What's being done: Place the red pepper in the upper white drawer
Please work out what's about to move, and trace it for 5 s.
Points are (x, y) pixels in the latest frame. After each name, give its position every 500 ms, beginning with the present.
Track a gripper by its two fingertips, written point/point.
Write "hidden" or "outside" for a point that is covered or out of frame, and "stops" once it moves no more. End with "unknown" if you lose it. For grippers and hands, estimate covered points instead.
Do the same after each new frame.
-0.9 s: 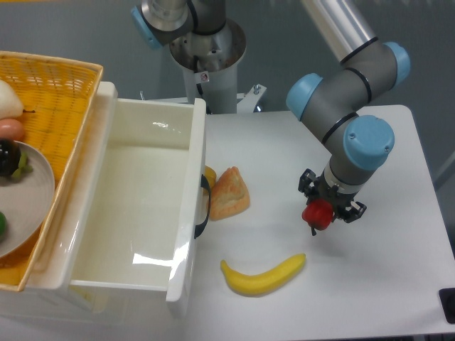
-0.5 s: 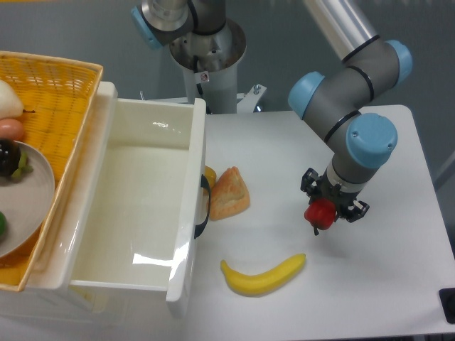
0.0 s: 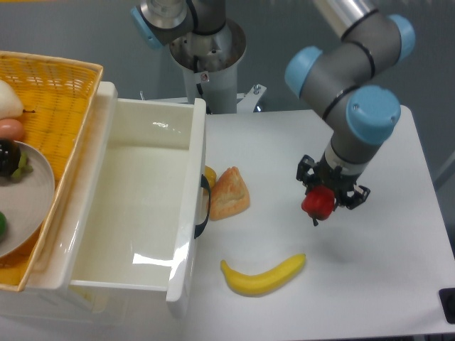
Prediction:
red pepper: (318, 203) (291, 188) (247, 178) (202, 168) (158, 158) (151, 171) (144, 184) (139, 194) (137, 198) (139, 203) (142, 204)
gripper: (322, 207)/(314, 202) (295, 194)/(285, 190) (254, 176)/(243, 171) (198, 156)/(188, 151) (163, 167)/(154, 160) (148, 185)/(141, 177) (146, 194)/(138, 186) (147, 204)/(140, 196) (145, 208)/(136, 198) (150, 215)/(131, 190) (154, 217)/(132, 189)

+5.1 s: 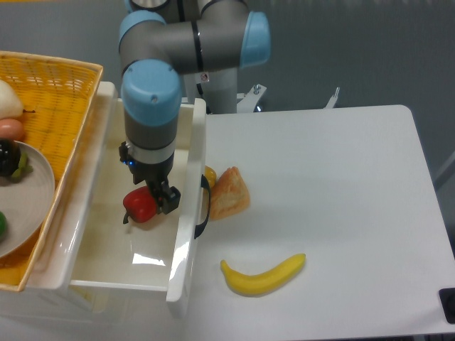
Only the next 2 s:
gripper: (155, 217)/(133, 189) (160, 202)/(133, 174) (184, 204)/(141, 177) (298, 178)/(246, 165) (344, 184)/(299, 168)

